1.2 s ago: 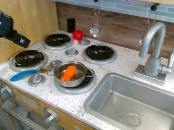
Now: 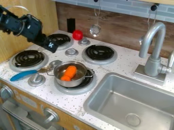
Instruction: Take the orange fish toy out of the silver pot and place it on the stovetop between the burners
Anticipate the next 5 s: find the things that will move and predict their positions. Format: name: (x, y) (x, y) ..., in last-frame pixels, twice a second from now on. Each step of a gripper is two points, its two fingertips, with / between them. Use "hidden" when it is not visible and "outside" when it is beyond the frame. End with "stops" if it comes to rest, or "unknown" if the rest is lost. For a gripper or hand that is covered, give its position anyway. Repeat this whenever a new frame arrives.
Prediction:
orange fish toy: (69, 74) (69, 74) (69, 74) (69, 74) (69, 74) (69, 74) (69, 75) (72, 67) (79, 55) (84, 50) (80, 55)
black robot gripper: (55, 52)/(51, 48) (65, 58)/(57, 53) (74, 64)/(62, 58) (77, 70)/(63, 64) (76, 74)/(63, 69) (78, 74)/(66, 69) (78, 74)/(70, 68) (81, 64)/(74, 59) (87, 52)/(80, 47) (91, 48)/(84, 43) (87, 54)/(80, 49)

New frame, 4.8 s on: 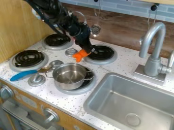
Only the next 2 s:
orange fish toy: (82, 55) (78, 55) (74, 55) stops
black robot gripper: (89, 53)/(82, 48) (85, 55)/(77, 49) (80, 56)/(72, 50) (82, 49)/(73, 43) (73, 45)/(63, 38)

